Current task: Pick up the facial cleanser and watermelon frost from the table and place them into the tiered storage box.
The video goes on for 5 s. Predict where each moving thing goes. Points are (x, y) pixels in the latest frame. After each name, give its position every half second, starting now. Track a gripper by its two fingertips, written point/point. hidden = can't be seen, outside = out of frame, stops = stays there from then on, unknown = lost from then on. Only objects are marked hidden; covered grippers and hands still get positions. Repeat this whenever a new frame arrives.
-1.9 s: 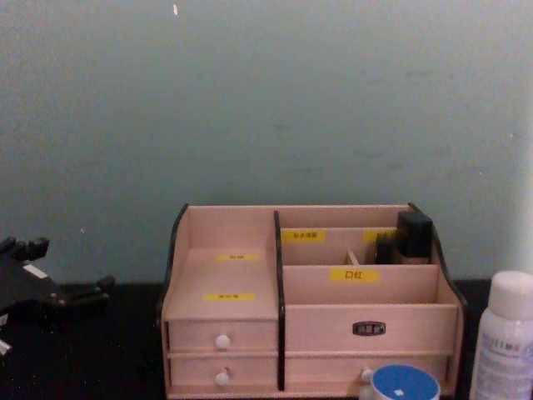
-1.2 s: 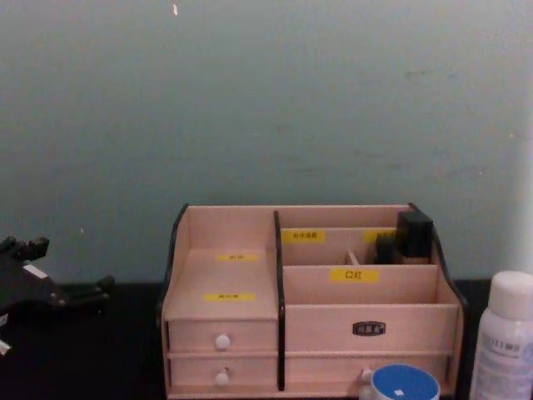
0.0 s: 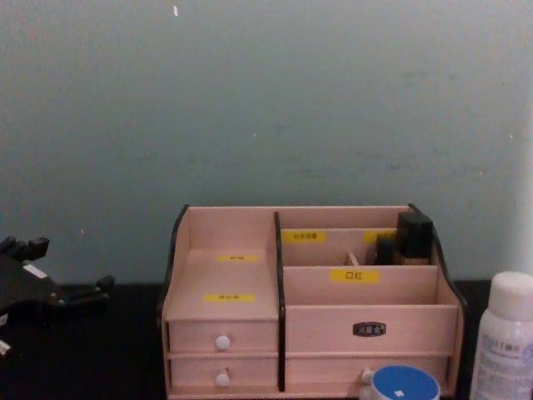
white spray bottle: (505, 355) (505, 355) (505, 355) (505, 355) (505, 355) (505, 355) (505, 355) (507, 354) (517, 319) (499, 243) (442, 186)
robot's right gripper: outside outside outside (507, 380)/outside (478, 365)/outside (470, 357)/(527, 329) (474, 355)/(523, 331) (481, 351)/(515, 335) (497, 325)/(530, 309) (488, 219)/(520, 206) (416, 170)/(447, 160)

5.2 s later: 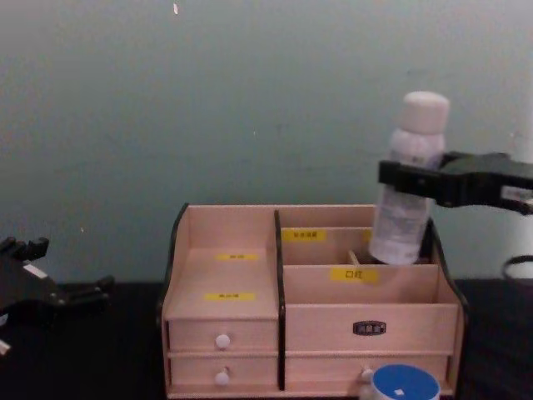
white spray bottle: (410, 178) (367, 176) (346, 185) (337, 201) (335, 214) (333, 227) (331, 240) stops
robot's right gripper: (388, 170)/(418, 159) (346, 167)/(375, 158) (324, 178)/(352, 169) (316, 188)/(344, 180) (314, 213)/(342, 203) (314, 229)/(341, 219) (314, 232)/(341, 221) (306, 235)/(351, 219) (307, 216)/(354, 199) (332, 169)/(383, 151) (392, 240)/(444, 215)

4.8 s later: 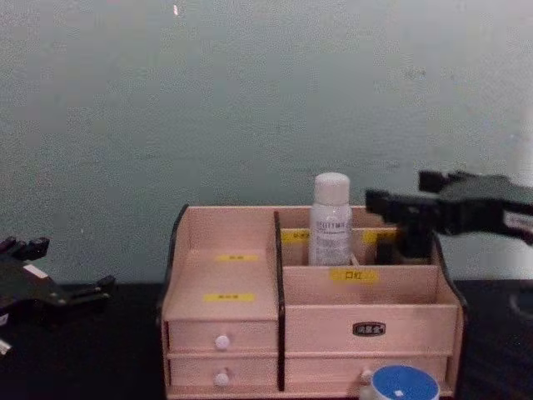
clear jar with blue lid: (401, 398) (401, 398) (401, 398) (401, 398) (401, 398) (401, 398) (401, 398) (401, 398) (399, 397) (392, 364) (375, 289)
robot's right gripper: (372, 199)/(423, 178) (416, 321)/(466, 288) outside/(463, 375) outside/(455, 381) outside/(438, 373) outside/(427, 369) outside/(427, 371) outside/(423, 374) outside/(420, 376) (386, 383)/(417, 351) (366, 284)/(398, 257)

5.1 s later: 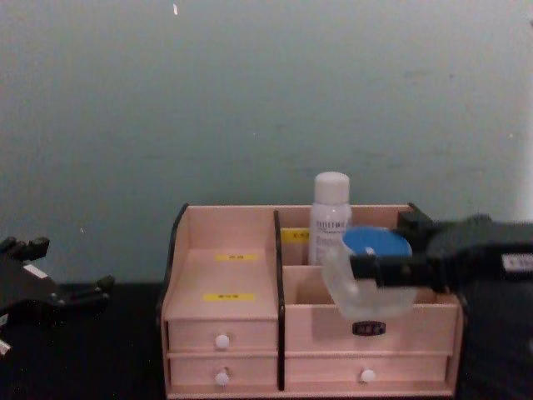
clear jar with blue lid: (371, 274) (320, 221) (253, 202) (234, 227) (235, 246) (236, 254) stops
robot's right gripper: (361, 270)/(393, 244) (306, 210)/(338, 189) (240, 192)/(273, 174) (217, 216)/(250, 199) (219, 240)/(251, 224) (220, 245)/(253, 229) (215, 248)/(259, 226) (214, 240)/(260, 218) (234, 147)/(285, 131) (373, 104)/(429, 93) (480, 175)/outside

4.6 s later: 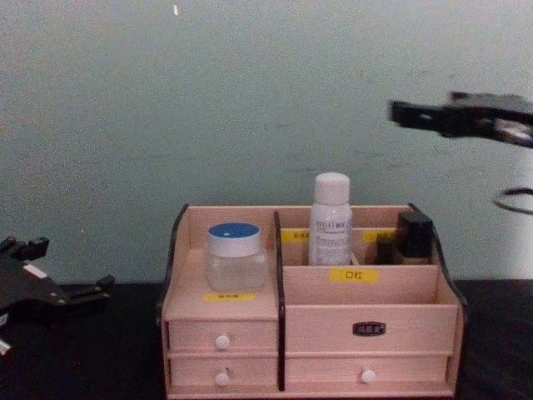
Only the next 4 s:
robot's right gripper: (406, 115)/(464, 103) (487, 195)/outside (484, 245)/outside stops

